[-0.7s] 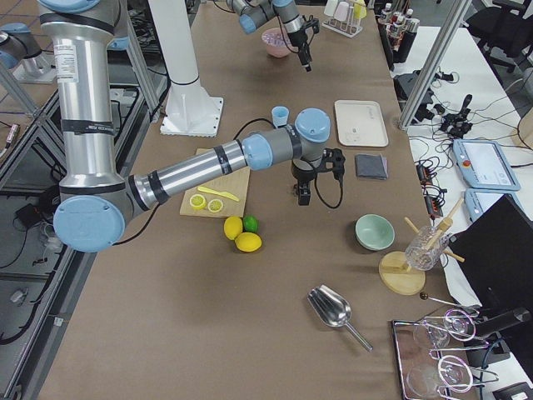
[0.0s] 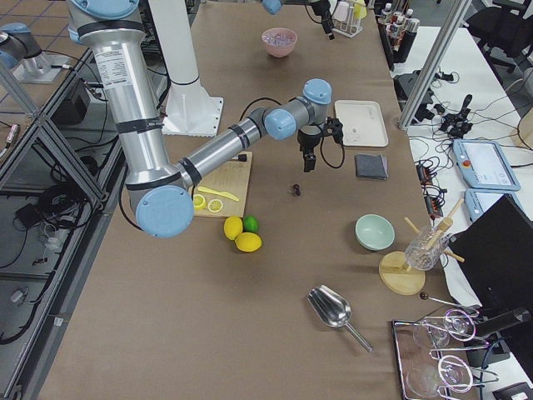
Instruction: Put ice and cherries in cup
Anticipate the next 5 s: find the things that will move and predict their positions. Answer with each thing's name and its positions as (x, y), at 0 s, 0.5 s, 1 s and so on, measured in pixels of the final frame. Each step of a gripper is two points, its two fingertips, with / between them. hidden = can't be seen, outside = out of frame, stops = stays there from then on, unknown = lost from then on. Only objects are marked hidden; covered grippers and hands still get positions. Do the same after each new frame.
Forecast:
dark red cherries: (296, 190) (296, 190) (296, 190) (296, 190) (296, 190) (296, 190) (298, 175) (300, 146) (298, 118) (282, 103) (282, 105)
robot's right gripper: (302, 153)/(306, 172) (303, 164)/(311, 181) (294, 171)/(307, 186) (291, 184)/(305, 198) (292, 186)/(304, 199) (295, 191)/(299, 194) (298, 179)/(301, 181) (305, 143)/(307, 146) (296, 111)/(297, 114) (278, 99)/(280, 101) (279, 99)/(280, 102)

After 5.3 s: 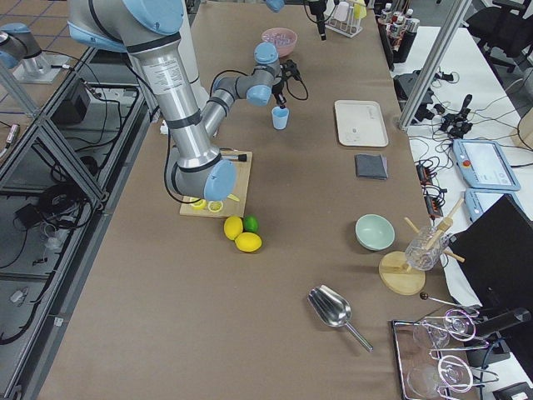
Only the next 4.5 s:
robot's left gripper: (322, 35)/(322, 43) (322, 35)/(322, 44) (321, 35)/(321, 44) (319, 22)/(317, 31) outside/(314, 2) outside outside outside stops
robot's right gripper: (279, 103)/(280, 105) (277, 107)/(278, 109) (275, 99)/(282, 113) (293, 105)/(297, 123) (298, 153)/(301, 174) (292, 216)/(294, 242) (269, 254)/(267, 285) (263, 264)/(259, 295) stops

